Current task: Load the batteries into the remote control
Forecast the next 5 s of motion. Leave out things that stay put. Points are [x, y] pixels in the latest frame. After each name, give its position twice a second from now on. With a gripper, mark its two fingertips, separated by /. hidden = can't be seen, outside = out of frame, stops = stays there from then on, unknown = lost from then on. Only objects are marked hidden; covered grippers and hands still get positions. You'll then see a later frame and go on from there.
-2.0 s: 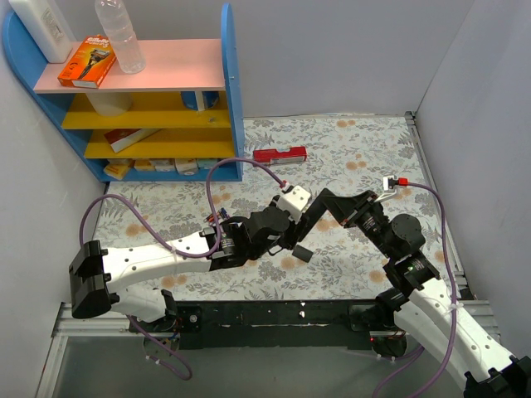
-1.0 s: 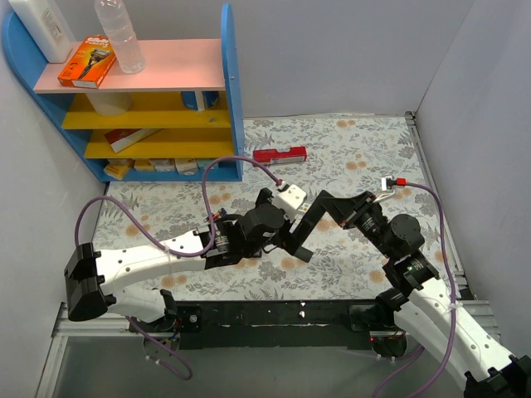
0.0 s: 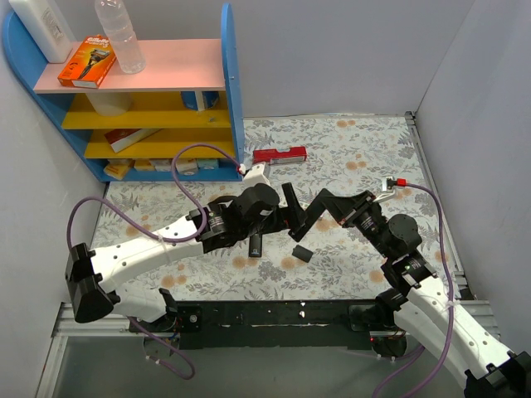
robot's left gripper: [275, 220]/[306, 214] [277, 224]/[306, 213] [279, 226]/[307, 216] [281, 230]/[307, 221] [282, 228]/[308, 219] [283, 227]/[306, 218] [286, 226]/[303, 219] [289, 225]/[301, 220] [292, 225]/[302, 221] [290, 225]/[301, 221] [279, 226]/[305, 217]

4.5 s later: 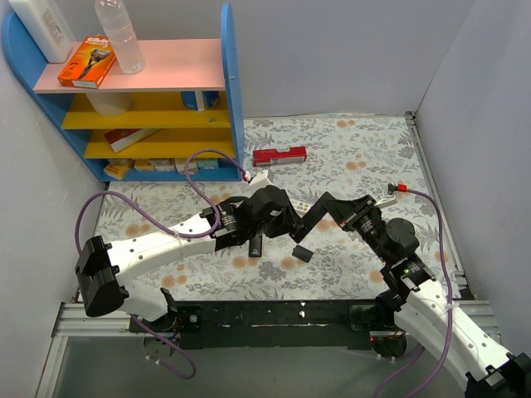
robot's left gripper: [290, 225]/[301, 221] [279, 226]/[305, 217] [272, 214]/[300, 203] [217, 217]/[242, 201] [195, 222]/[207, 208] [200, 220]/[208, 209] [197, 222]/[206, 211] [197, 212]/[210, 206] [197, 218]/[210, 215] stops
robot's right gripper: [324, 199]/[325, 199] [327, 196]/[327, 196] [328, 201]/[328, 201] [327, 205]/[327, 205] stops

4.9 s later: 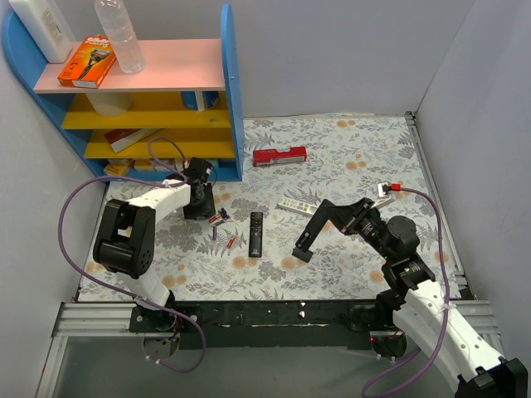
robot's left gripper: [195, 218]/[208, 216] [194, 213]/[208, 213] [199, 210]/[210, 212] [200, 213]/[208, 215] [201, 214]/[205, 214] [207, 209]/[211, 209] [263, 217]/[267, 218] [302, 237]/[306, 239] [297, 238]/[300, 240] stops

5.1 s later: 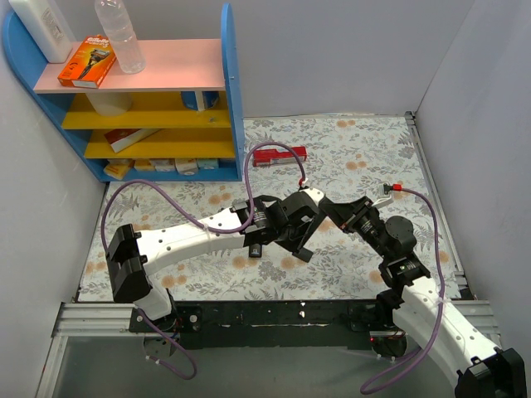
black remote with open battery compartment: [312, 224] [312, 226] [313, 226] [314, 230] [310, 237] [298, 240] [291, 240] [283, 243] [236, 238] [195, 231] [184, 227]
black battery: hidden hidden hidden [260, 292] [232, 313] stops
robot's left gripper: [296, 241]/[300, 244] [297, 240]/[301, 243] [296, 236]/[306, 242] [282, 224]/[301, 230] [248, 243]/[279, 246] [263, 235]/[287, 238] [279, 238]/[296, 242] [288, 240]/[290, 241] [239, 233]/[243, 231] [191, 227]/[194, 224] [185, 222]/[188, 219]
robot's right gripper: [322, 204]/[322, 204] [322, 205]/[322, 205] [321, 208]/[321, 208] [325, 213]/[325, 213] [320, 225]/[320, 225] [300, 218]/[300, 218] [291, 217]/[291, 217] [282, 221]/[282, 221] [260, 204]/[266, 196] [224, 218]/[228, 208] [218, 223]/[218, 215]

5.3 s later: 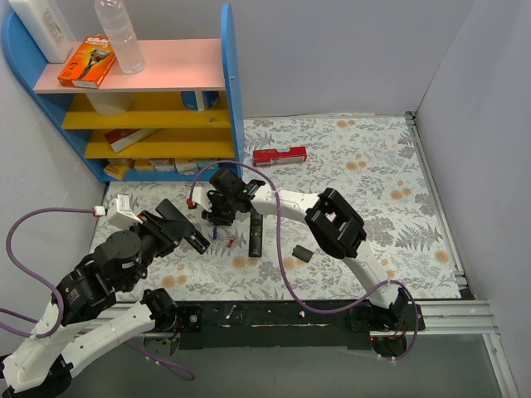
black remote with open battery compartment: [183, 226] [183, 226] [195, 221] [211, 217] [220, 217] [224, 218] [227, 217] [228, 215] stops
robot's left gripper: [184, 221]/[187, 219] [184, 221]/[187, 219] [193, 215]/[196, 213] [214, 212]/[218, 210] [221, 210]/[225, 209] [225, 213]/[229, 212] [228, 213]/[232, 212] [228, 210]/[233, 209] [228, 210]/[232, 209] stops
robot's right gripper: [215, 224]/[216, 217] [216, 224]/[216, 224] [229, 219]/[229, 219] [303, 235]/[303, 235] [324, 243]/[326, 243] [318, 247]/[330, 246] [317, 255]/[327, 255] [319, 252]/[330, 253] [319, 252]/[329, 252] [301, 242]/[309, 242] [306, 235]/[316, 234]

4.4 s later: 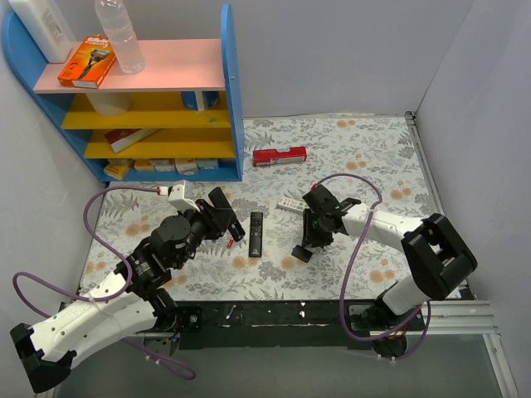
black remote with open battery compartment: [227, 214] [225, 213] [224, 213] [231, 212] [249, 217] [266, 220] [271, 220] stops
robot's left gripper: [228, 210]/[232, 209] [224, 209]/[228, 209] [224, 209]/[229, 208] [228, 208]/[232, 208] [252, 218]/[255, 218] [270, 216]/[273, 215] stops
robot's right gripper: [303, 244]/[312, 245] [302, 235]/[312, 234] [319, 246]/[325, 244] [322, 248]/[323, 248] [321, 233]/[321, 233] [299, 229]/[299, 229] [289, 239]/[289, 239] [289, 241]/[289, 241] [287, 240]/[287, 240] [285, 238]/[287, 237] [280, 235]/[288, 230]

